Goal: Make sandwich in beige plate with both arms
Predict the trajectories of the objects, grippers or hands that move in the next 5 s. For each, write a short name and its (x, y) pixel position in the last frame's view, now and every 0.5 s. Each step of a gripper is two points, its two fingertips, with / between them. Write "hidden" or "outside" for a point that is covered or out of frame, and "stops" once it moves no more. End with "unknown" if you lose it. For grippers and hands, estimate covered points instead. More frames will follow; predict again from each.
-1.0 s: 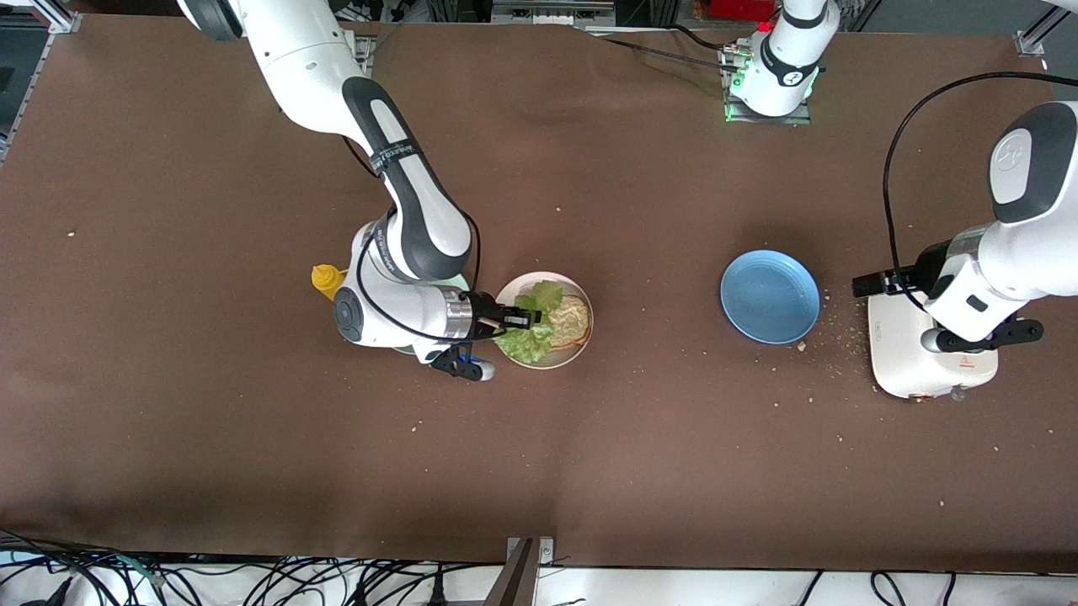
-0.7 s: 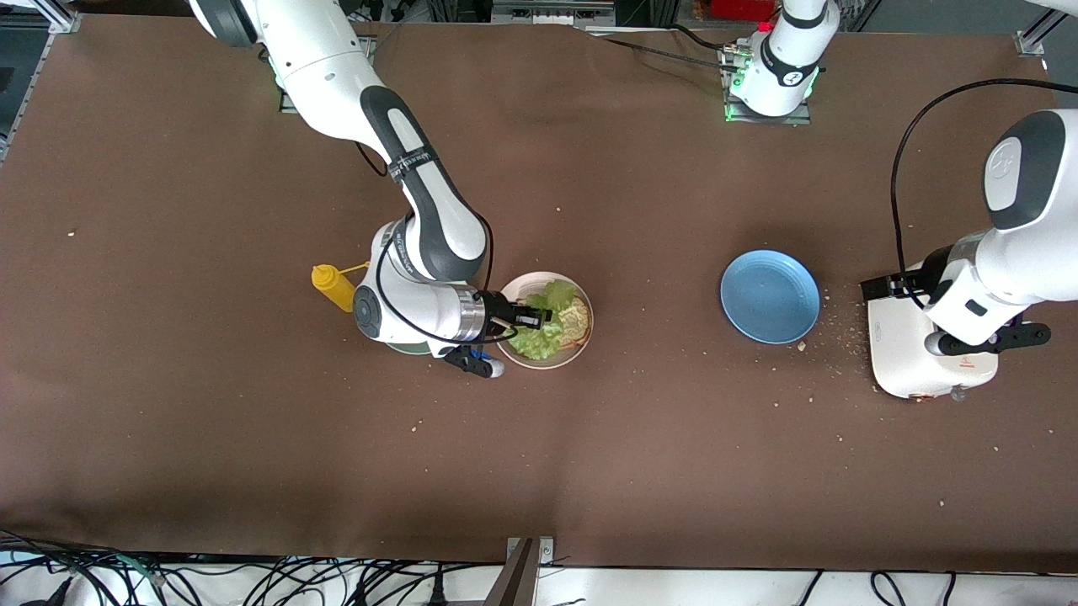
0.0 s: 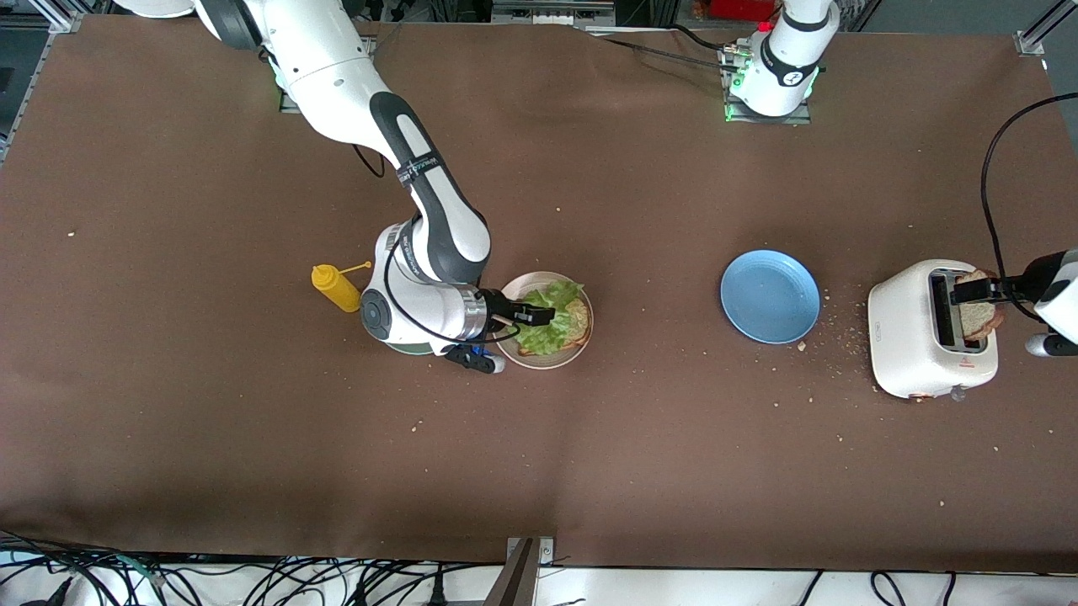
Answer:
slice of toasted bread: (977, 305) (977, 305) (981, 305) (985, 305) (987, 296) (849, 299) (719, 300) (603, 307) (545, 300) (525, 299) (530, 302)
robot's left gripper: (953, 298)/(1012, 296) (985, 304)/(1041, 302) (966, 301)/(999, 301) (988, 293)/(994, 293) (1007, 277)/(1012, 277) (866, 283)/(870, 284) (734, 284)/(736, 286) (607, 295)/(610, 296) (547, 287)/(551, 288) (528, 283)/(532, 283) (527, 289)/(539, 290)
robot's right gripper: (525, 307)/(550, 314) (471, 294)/(514, 295) (385, 301)/(438, 298) (237, 286)/(298, 282) (181, 252)/(245, 249) (145, 240)/(210, 235) (115, 199)/(179, 197) (95, 204)/(162, 202) (99, 197)/(166, 194) stops

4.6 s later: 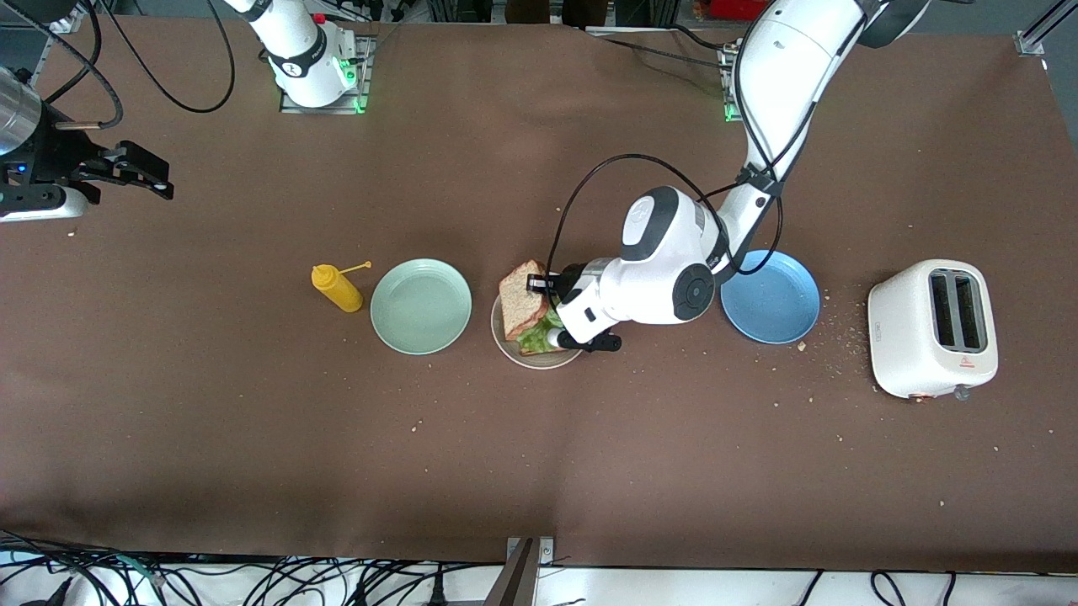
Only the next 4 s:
robot's left gripper: (527, 284)/(531, 285) (530, 292)/(545, 294) (578, 332)/(617, 330) (712, 370)/(754, 360) (804, 368)/(848, 356) (884, 324)/(934, 316) (907, 266)/(965, 263) (909, 227)/(973, 225) (918, 230)/(984, 227)

